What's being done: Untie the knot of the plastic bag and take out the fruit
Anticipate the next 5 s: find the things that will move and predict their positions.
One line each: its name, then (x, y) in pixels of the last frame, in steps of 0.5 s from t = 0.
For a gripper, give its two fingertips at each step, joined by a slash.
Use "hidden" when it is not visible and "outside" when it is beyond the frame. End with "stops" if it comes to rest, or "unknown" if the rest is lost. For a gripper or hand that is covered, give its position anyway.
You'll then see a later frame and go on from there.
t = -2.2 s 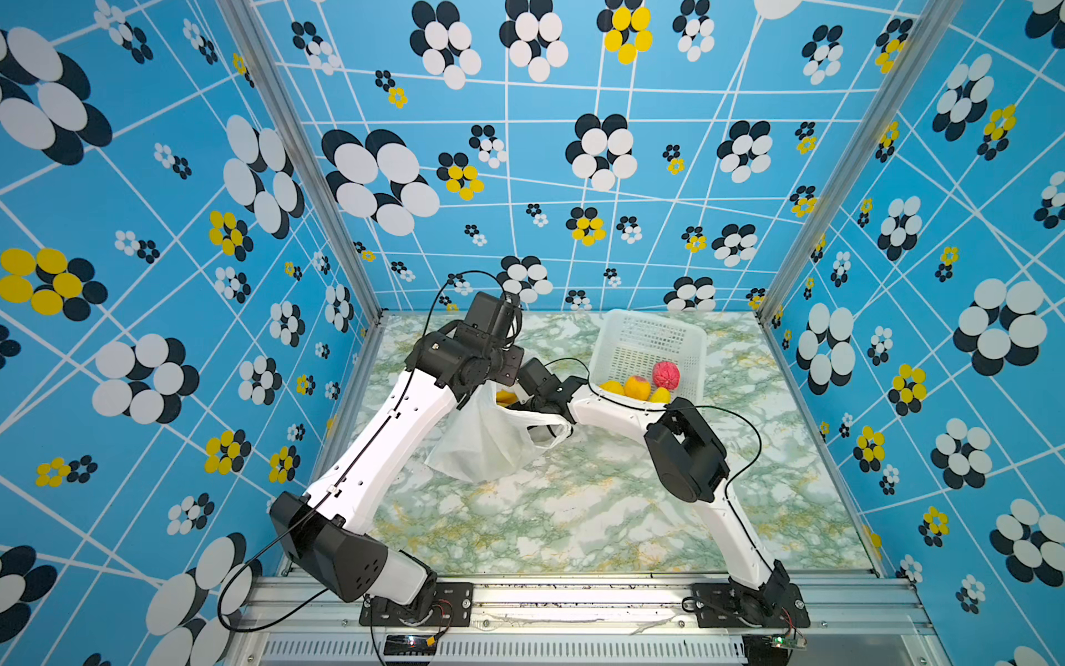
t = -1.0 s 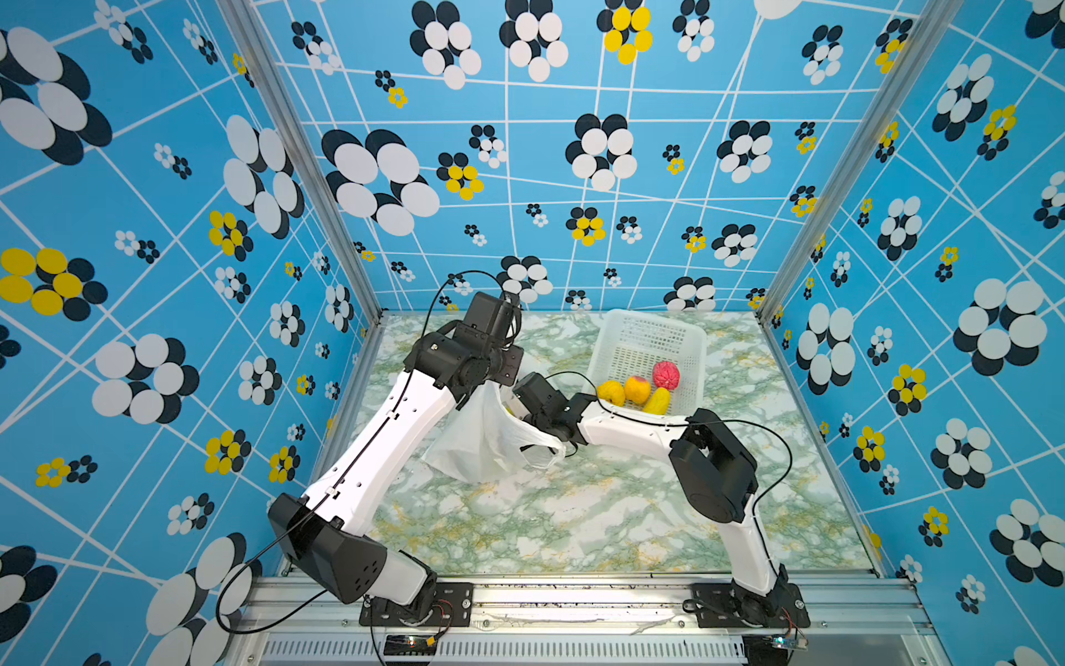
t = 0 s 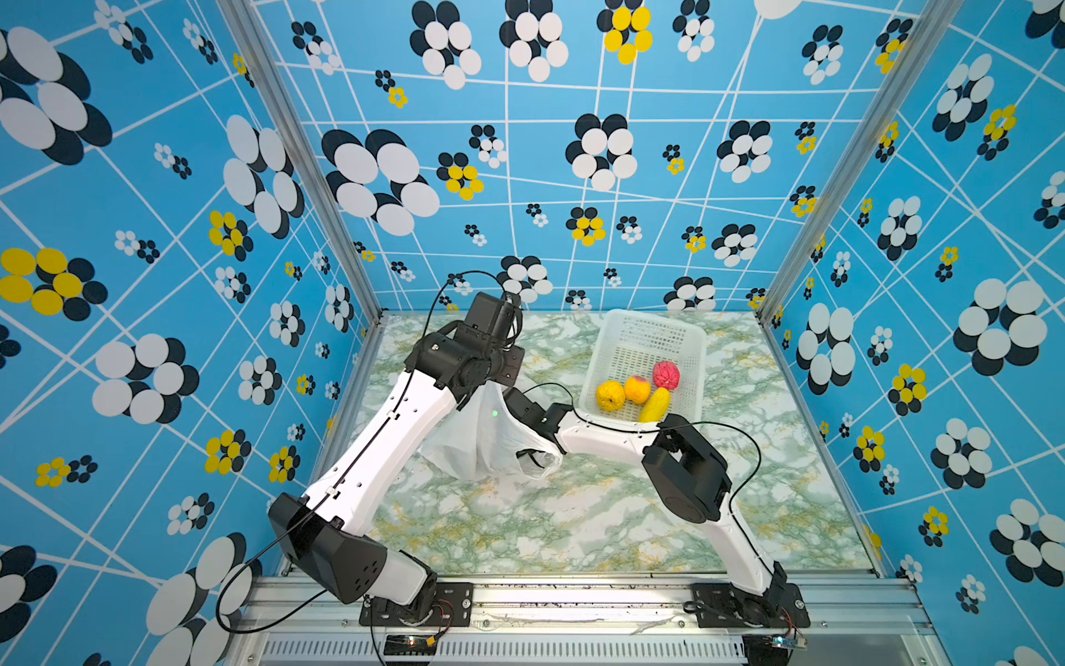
white plastic bag: (484, 431) (485, 431) (491, 429) (498, 423) (501, 424) (499, 418) (507, 395) (514, 398) (513, 415) stops
robot's left gripper: (504, 355)/(504, 355) (505, 355)/(505, 355) (506, 356)/(506, 356) (506, 356)/(506, 356) (506, 356)/(506, 356) (504, 350)/(504, 350) (525, 316)/(525, 316) (519, 394)/(519, 394) (494, 407)/(494, 407) (486, 386)/(486, 386) (476, 379)/(476, 379)
robot's right gripper: (478, 461)/(509, 443) (486, 458)/(506, 447) (508, 435)/(523, 427) (533, 421)/(545, 417) (545, 403)/(557, 398) (542, 422)/(562, 419) (495, 425)/(516, 422) (487, 425)/(512, 419) (484, 427)/(516, 411) (470, 420)/(497, 403) (487, 429)/(506, 415)

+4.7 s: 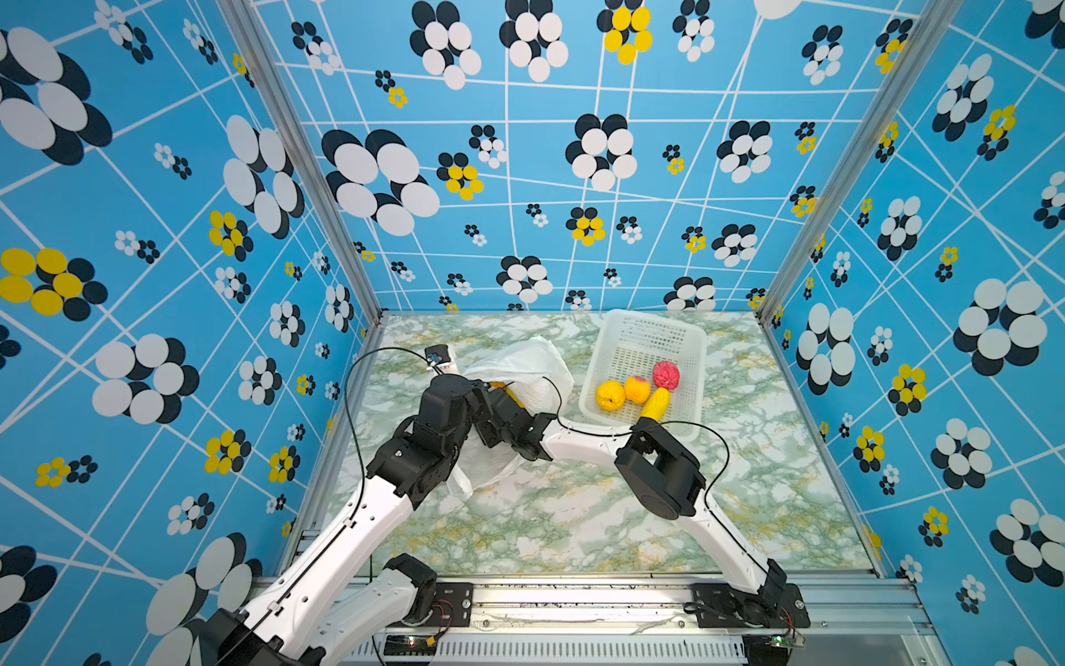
green apple: hidden (511, 415) (586, 401) hidden hidden hidden (651, 375) stops
robot's left gripper: (473, 378)/(473, 378) (478, 378)/(478, 378) (480, 383)/(480, 383) (484, 393)/(484, 393) (490, 389)/(490, 389) (489, 386)/(489, 386) (477, 380)/(477, 380) (483, 383)/(483, 383) (484, 389)/(484, 389) (500, 388)/(500, 388) (498, 386)/(498, 386)
robot's right gripper: (477, 421)/(496, 409) (500, 422)/(520, 407) (570, 403)/(592, 391) (640, 374)/(663, 377) (629, 362)/(651, 363) (627, 366)/(659, 368) (635, 370)/(674, 372) (545, 424)/(563, 407) (507, 434)/(520, 423) (512, 421)/(536, 408) (515, 414)/(545, 399)

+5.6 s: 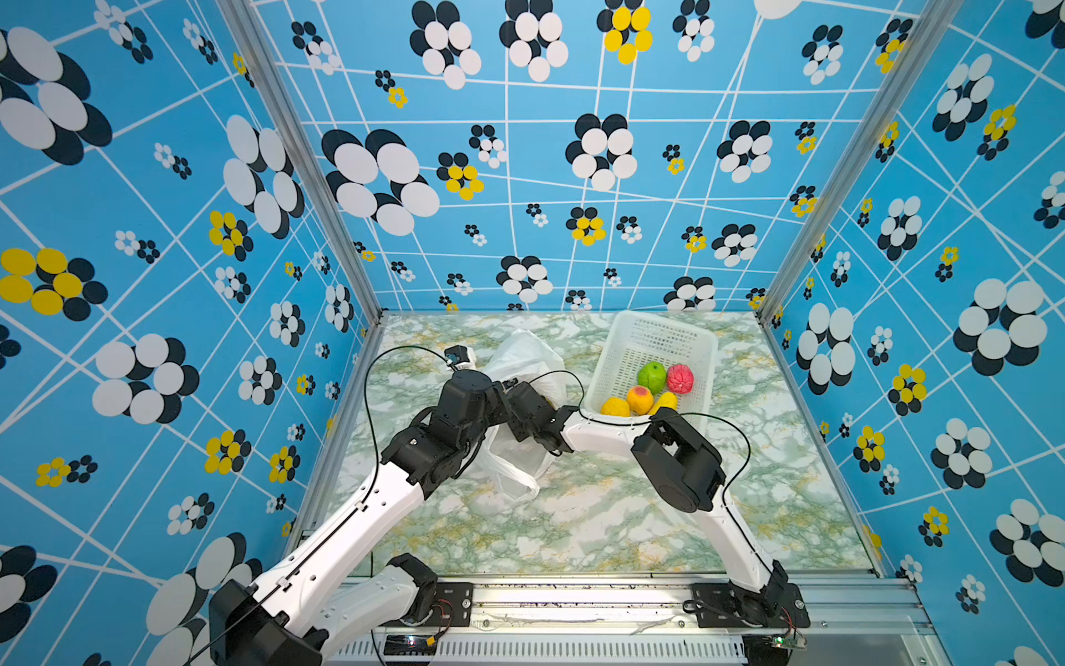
long yellow mango: hidden (529, 405) (548, 405) (612, 380) (640, 364) (639, 363) (634, 367) stops
robot's right gripper: (512, 416)/(527, 406) (530, 422)/(540, 414) (550, 425)/(560, 416) (605, 400)/(615, 395) (641, 367)/(650, 369) (624, 373)/(637, 375) (618, 381)/(648, 386) (592, 399)/(613, 387) (533, 448)/(542, 430) (512, 429)/(524, 414) (518, 411)/(540, 391)

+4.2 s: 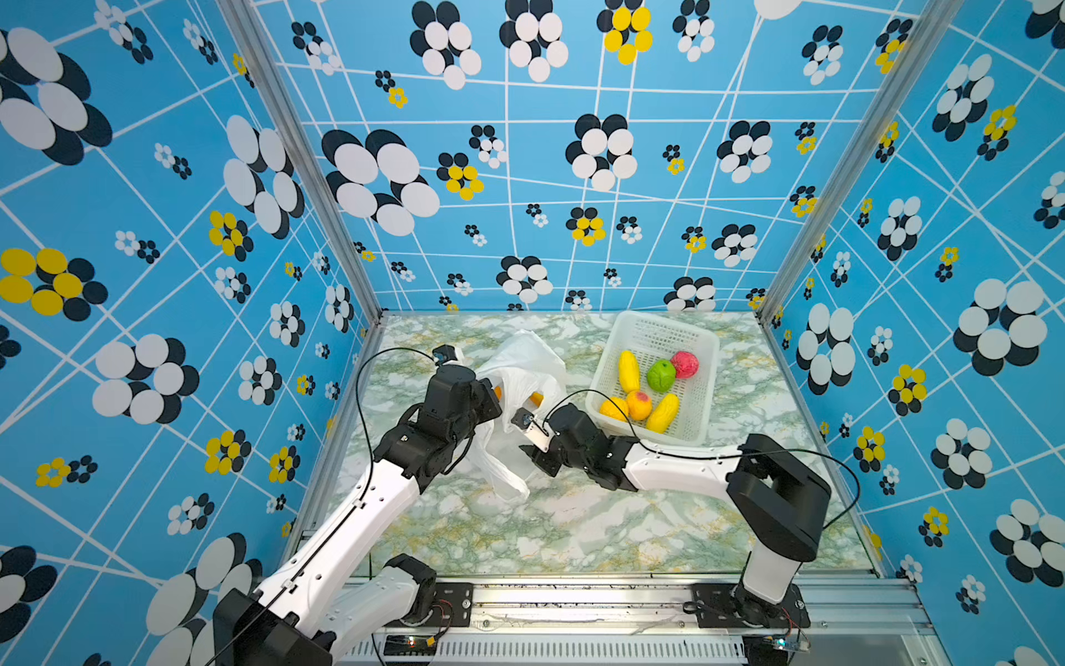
long orange mango: (534, 395) (532, 392) (531, 390) (526, 385) (524, 383) (525, 387) (529, 397) (538, 413) (597, 387) (635, 364) (637, 364)
robot's right gripper: (521, 447)/(530, 432) (510, 419)/(527, 401) (527, 406)/(550, 387) (534, 402)/(555, 389) (527, 399)/(554, 384) (532, 398)/(544, 392) (531, 414)/(542, 407) (531, 435)/(538, 425) (582, 423)/(591, 412) (651, 354)/(663, 356) (638, 367)/(649, 370)

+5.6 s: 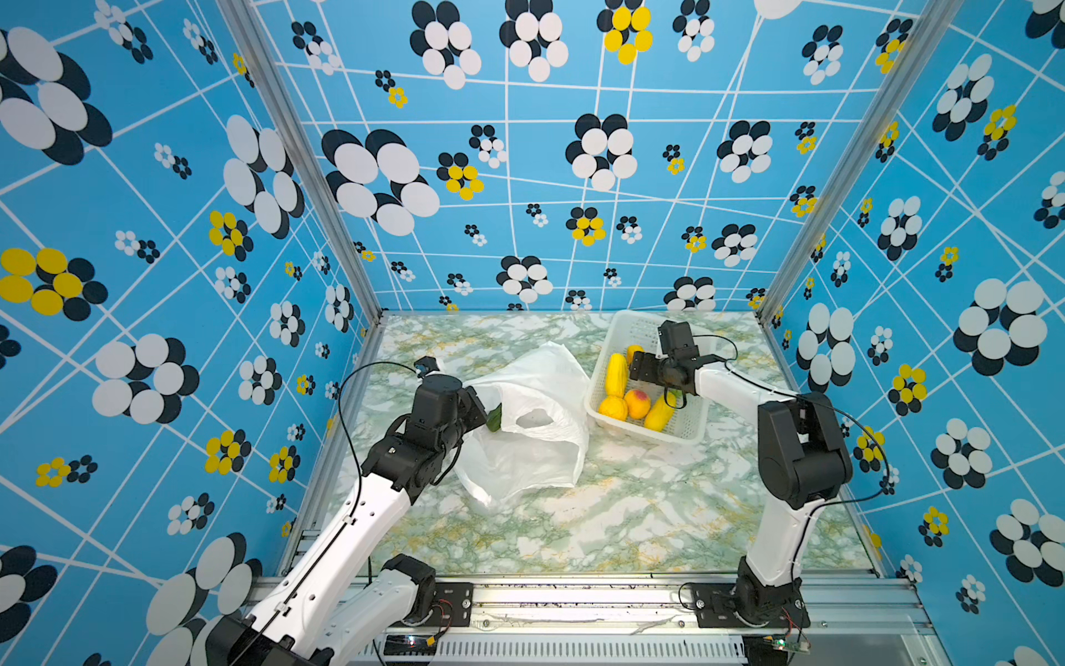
robot's left gripper: (474, 395)/(474, 395) (477, 390)/(477, 390) (479, 388)/(479, 388) (480, 389)/(480, 389) (482, 389)/(482, 389) (482, 389)/(482, 389) (496, 393)/(496, 393) (509, 393)/(509, 393) (514, 394)/(514, 394) (513, 392)/(513, 392) (499, 386)/(499, 386)
robot's right gripper: (631, 367)/(662, 374) (612, 380)/(637, 376) (549, 430)/(564, 412) (525, 425)/(537, 412) (539, 430)/(554, 415) (515, 465)/(525, 445) (499, 460)/(511, 443) (493, 430)/(525, 414) (491, 415)/(523, 413) (488, 410)/(509, 410) (513, 414)/(526, 412)

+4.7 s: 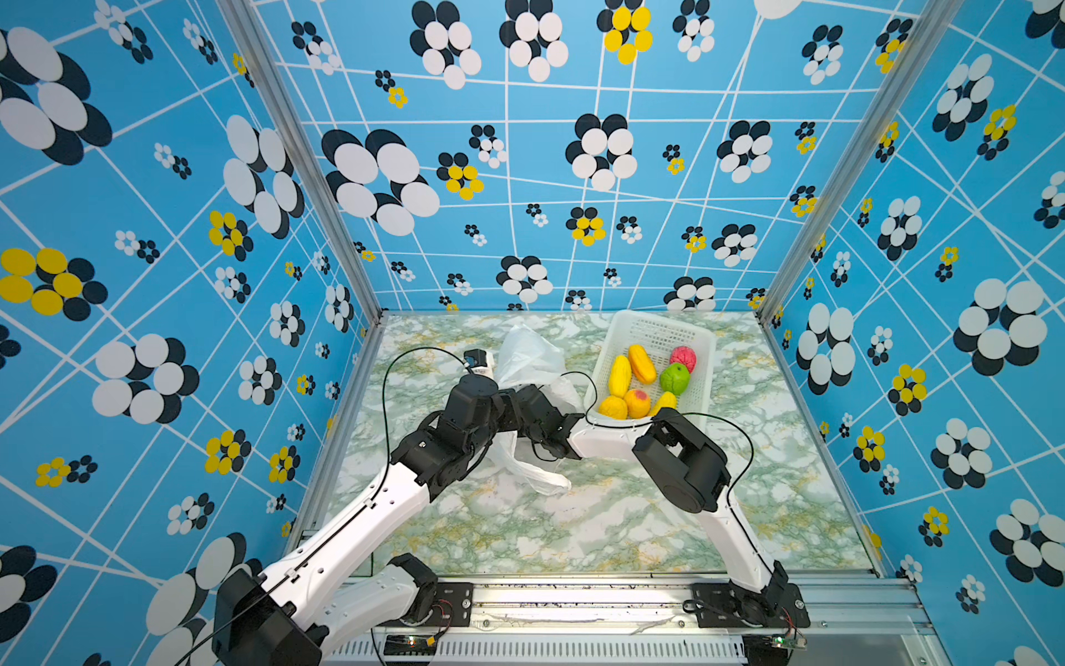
white plastic bag: (529, 410) (522, 410) (518, 408) (520, 402) (526, 392) (532, 386) (532, 386) (513, 363) (516, 355) (535, 355) (536, 355)
green and orange papaya: hidden hidden (548, 387) (602, 361) (667, 333) (658, 337) (656, 355) stops
robot's left gripper: (513, 391)/(513, 391) (487, 386)/(487, 386) (479, 389)/(479, 389) (492, 366)/(492, 366) (496, 366)/(496, 366) (505, 348)/(505, 348) (504, 345)/(504, 345) (502, 288)/(502, 288) (511, 292)/(511, 292) (495, 299)/(534, 301) (452, 313)/(502, 318)
robot's right gripper: (499, 415)/(514, 414) (516, 405)/(528, 403) (532, 418)/(542, 410) (612, 368)/(626, 361) (664, 346)/(678, 345) (658, 343)/(671, 344) (648, 355)/(677, 358) (665, 344)/(705, 351) (680, 346)/(720, 357) (682, 346)/(723, 359) (694, 341)/(734, 359)

